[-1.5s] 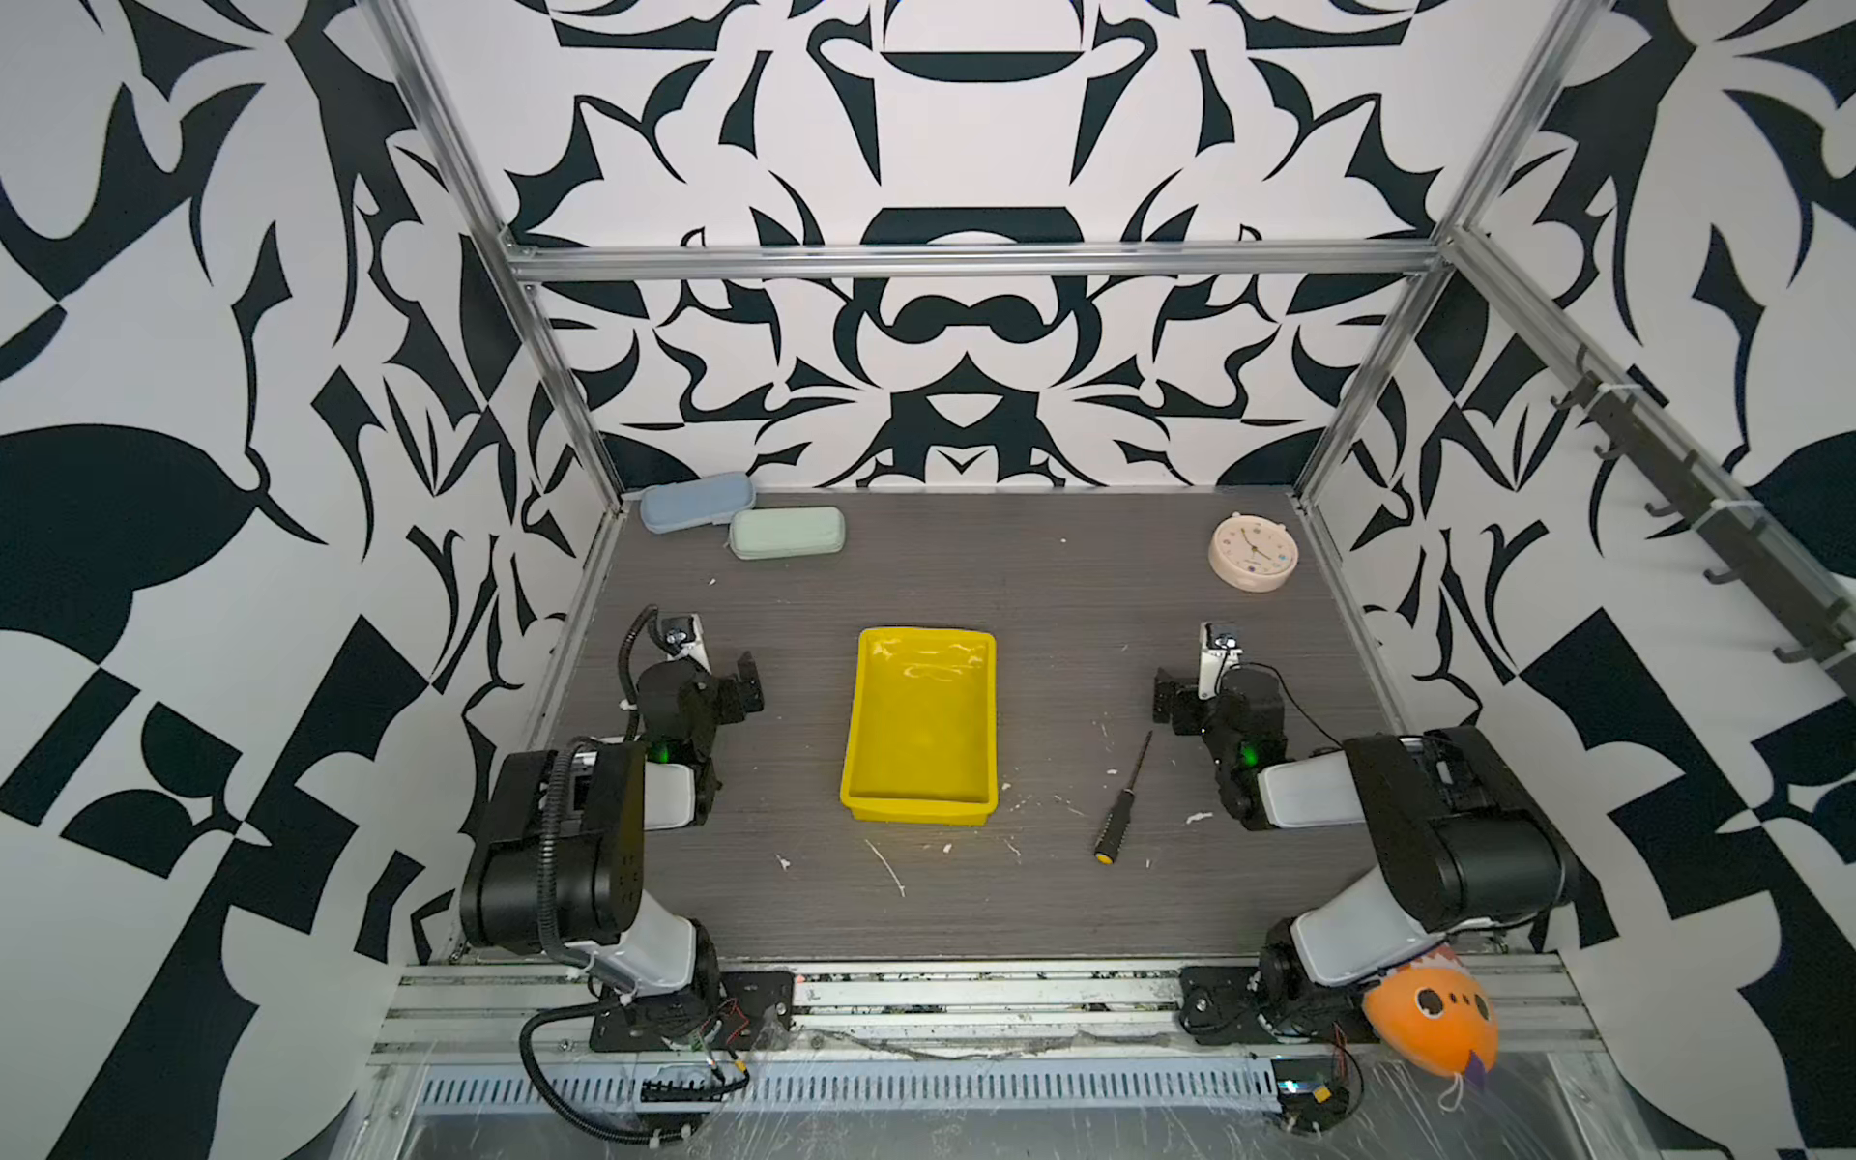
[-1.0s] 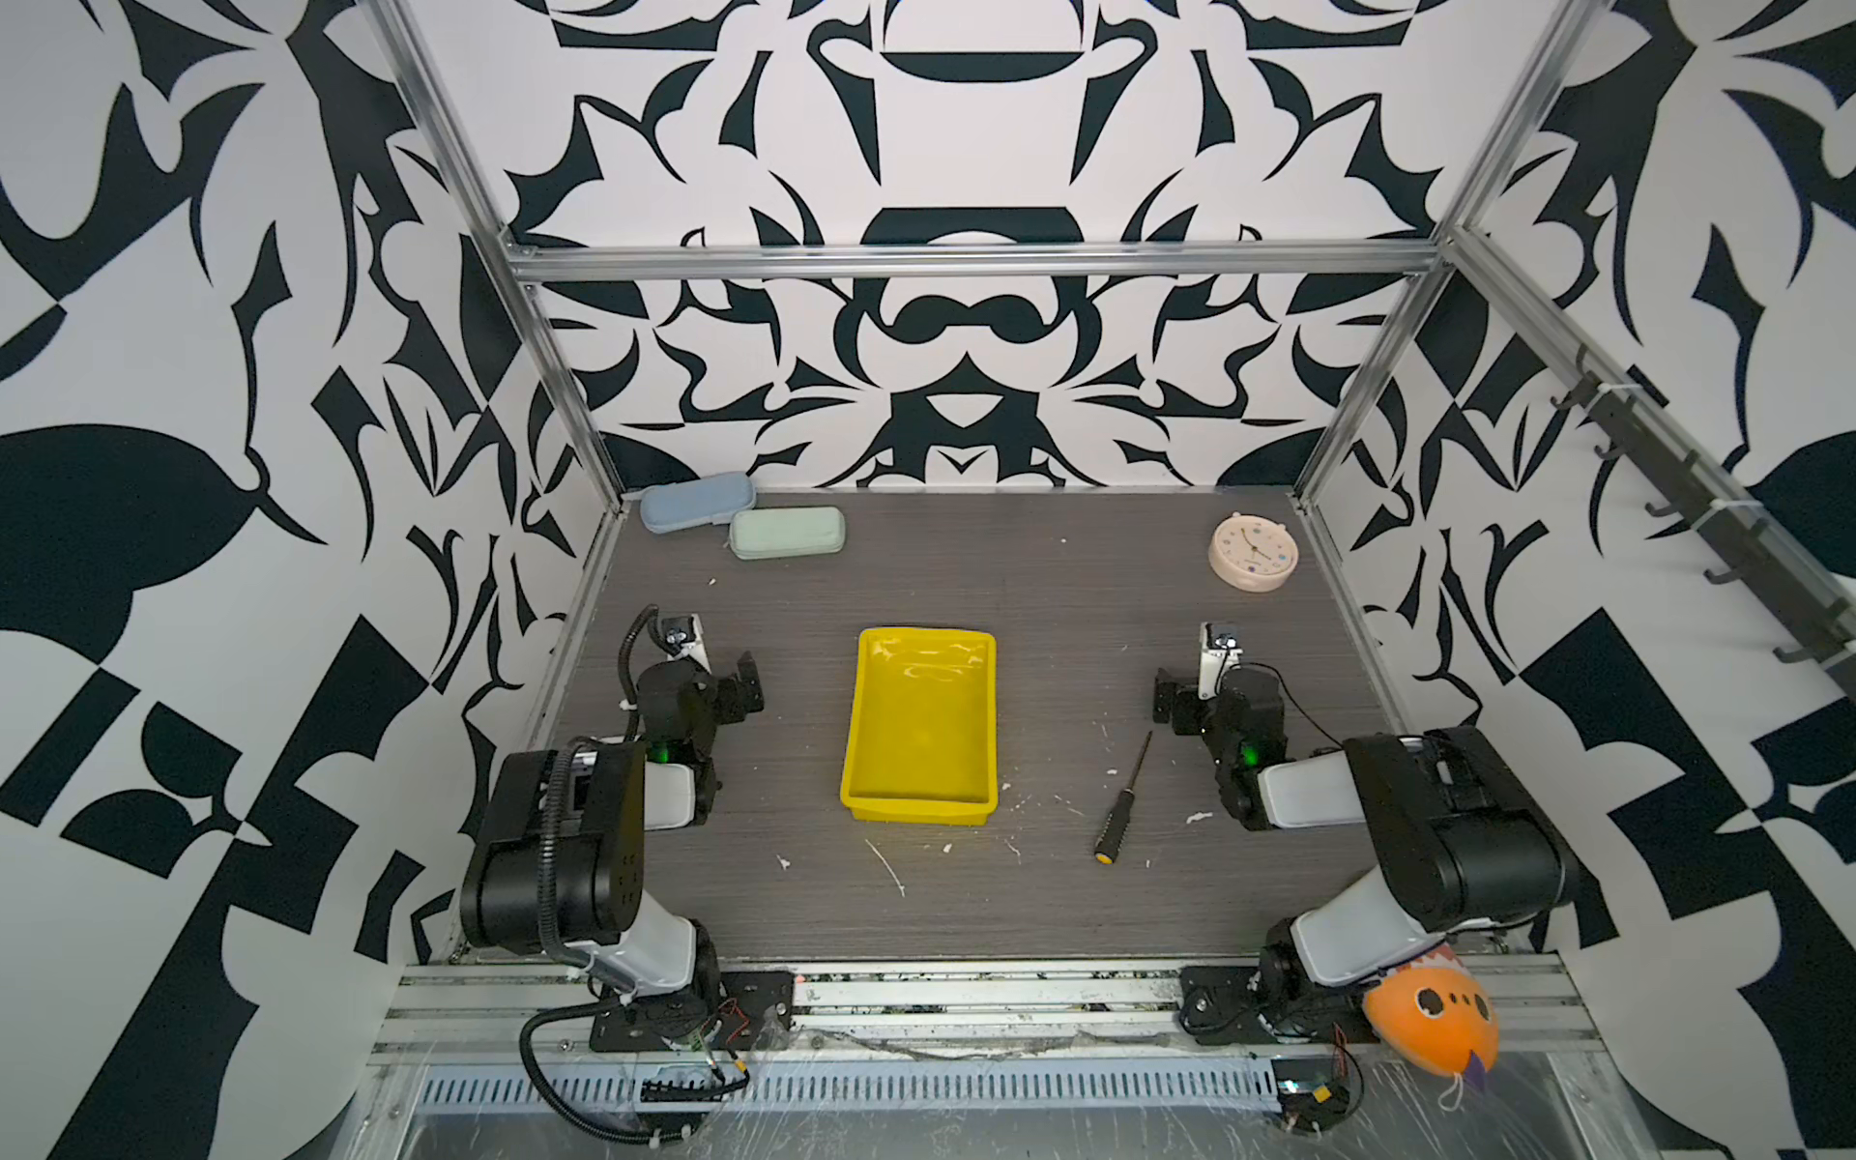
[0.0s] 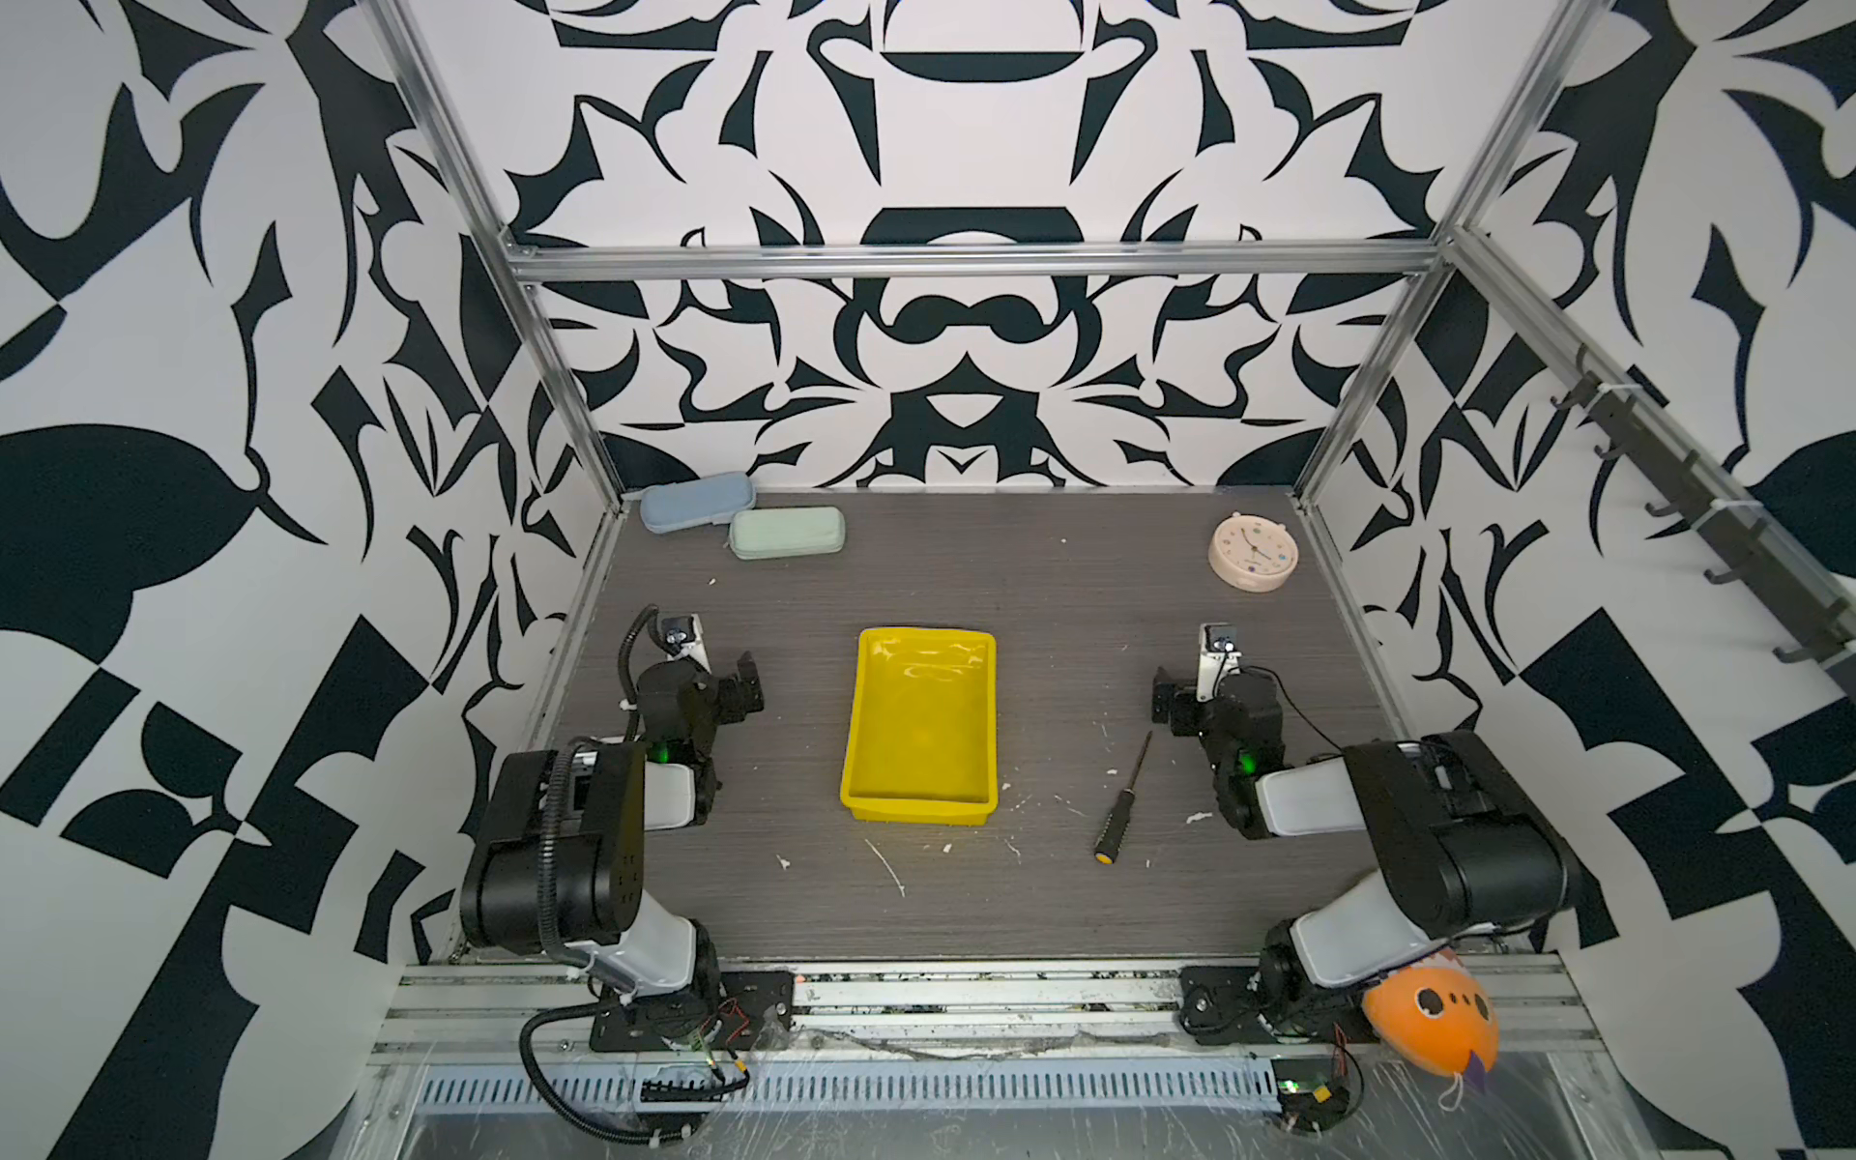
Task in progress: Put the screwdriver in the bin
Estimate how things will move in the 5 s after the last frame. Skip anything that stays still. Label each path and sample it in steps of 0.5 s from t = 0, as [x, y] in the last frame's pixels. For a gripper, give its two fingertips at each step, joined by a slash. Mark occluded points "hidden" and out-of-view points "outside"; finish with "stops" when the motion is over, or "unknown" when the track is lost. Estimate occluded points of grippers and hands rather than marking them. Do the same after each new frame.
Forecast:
black screwdriver with yellow end: [1122, 803] [1122, 803] [1122, 803] [1122, 803] [1122, 803] [1120, 801] [1113, 797] [1107, 792] [1097, 787] [1096, 788] [1079, 699]
left gripper: [667, 655]/[748, 655] [691, 661]/[758, 661] [715, 667]/[767, 667] [712, 701]/[755, 706] [720, 724]/[767, 733] [742, 739]/[794, 745] stops
right gripper: [1157, 673]/[1238, 673] [1174, 678]/[1244, 681] [1191, 682]/[1250, 690] [1188, 691]/[1243, 694] [1143, 739]/[1198, 743] [1102, 800]/[1155, 818] [1096, 815]/[1142, 826] [1089, 816]/[1126, 825] [1077, 805]/[1107, 814] [1076, 806]/[1105, 815] [1056, 728]/[1082, 734]

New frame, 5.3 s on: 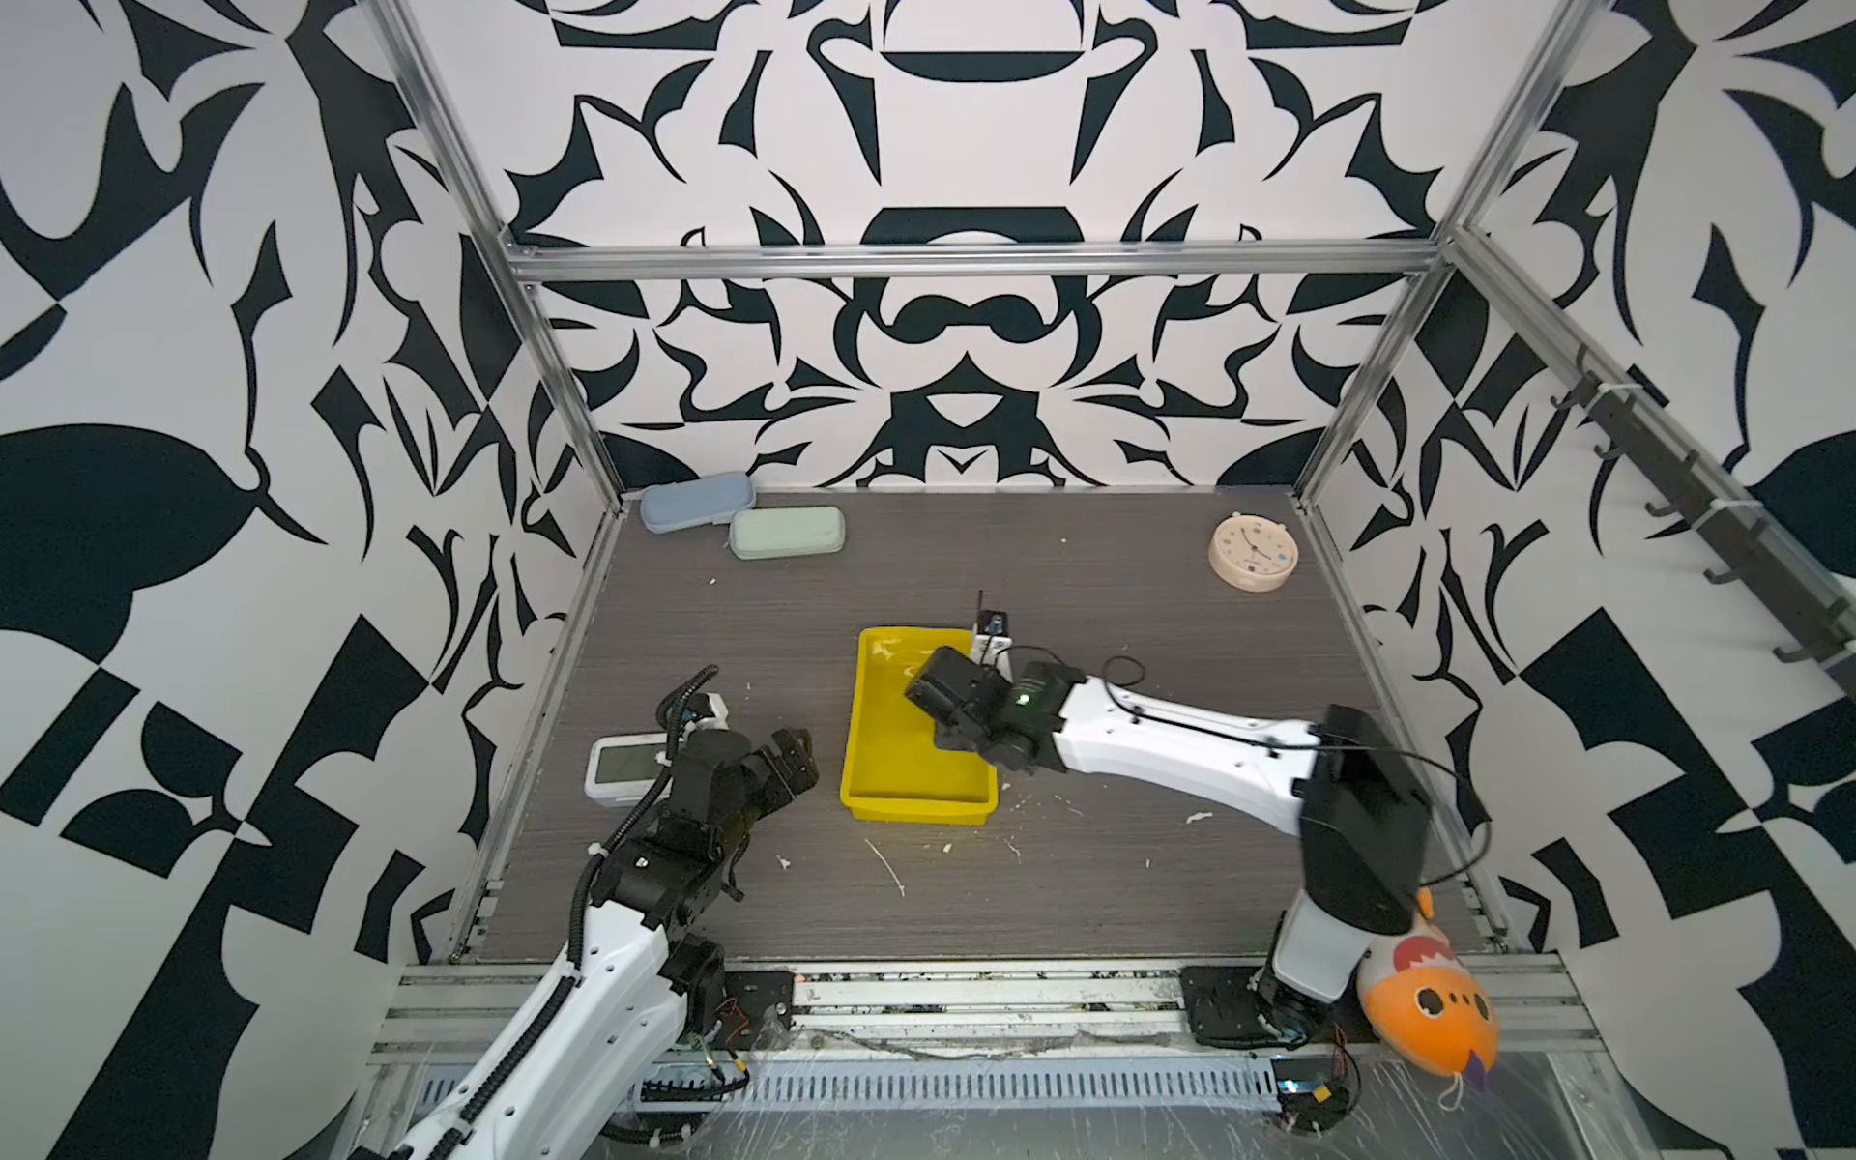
black screwdriver with yellow end: [969, 684] [922, 710] [922, 710] [941, 710] [960, 709] [980, 708] [979, 709] [978, 708] [976, 712] [967, 729] [963, 737]
right gripper: [951, 716]/[977, 719] [908, 739]/[934, 742] [908, 739]/[934, 742] [926, 727]/[955, 730] [937, 716]/[975, 720] [948, 705]/[995, 710] [948, 710]/[999, 716] [949, 717]/[1000, 723] [945, 714]/[1000, 720] [931, 724]/[992, 730] [1003, 686]/[1069, 694]

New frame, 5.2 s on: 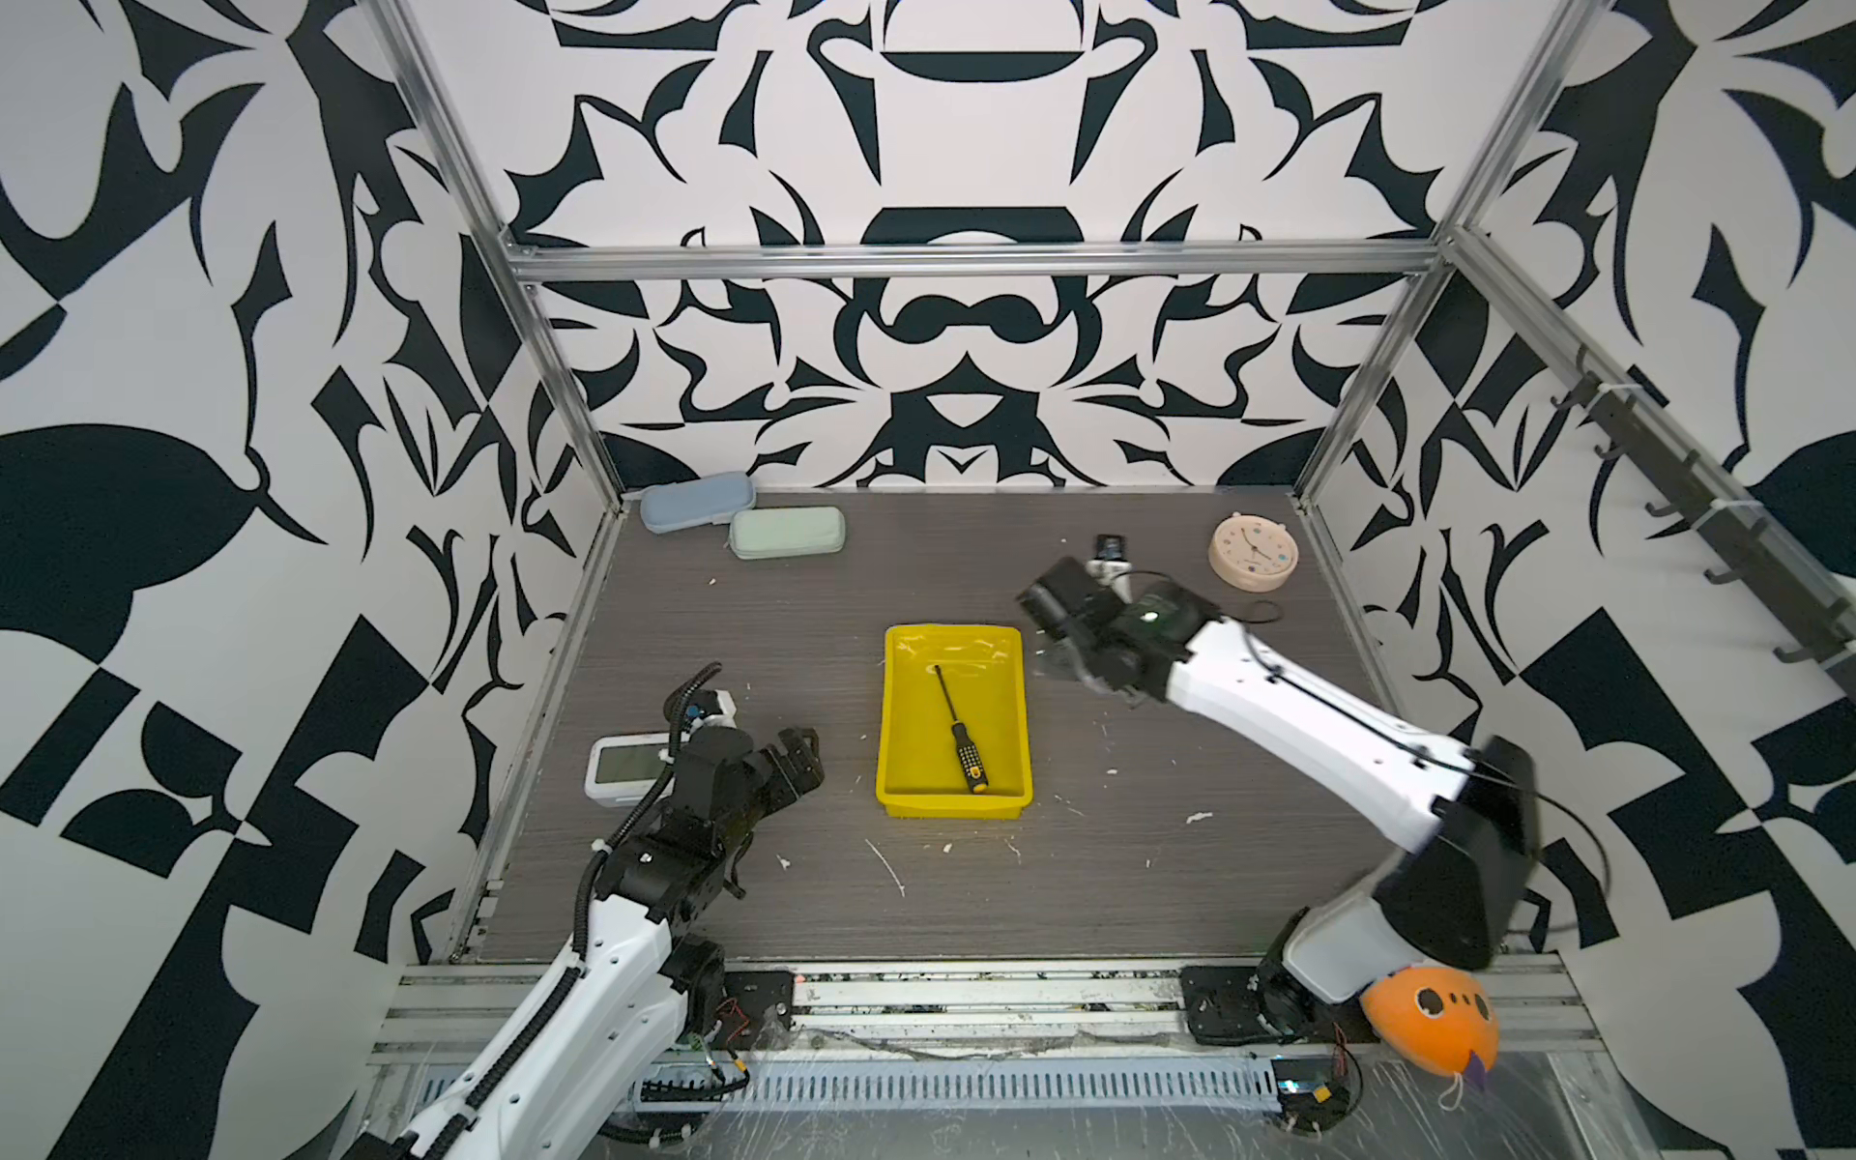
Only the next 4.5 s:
left gripper: [751, 737]/[809, 739] [751, 737]/[809, 739] [751, 737]/[809, 739] [753, 737]/[811, 742] [720, 704]/[792, 702] [679, 662]/[770, 656] [679, 673]/[766, 673] [671, 662]/[755, 662] [664, 651]/[744, 651] [661, 647]/[739, 647]
right gripper: [1056, 658]/[1122, 667] [1183, 690]/[1253, 696] [1181, 671]/[1255, 672] [1173, 672]/[1251, 672] stops

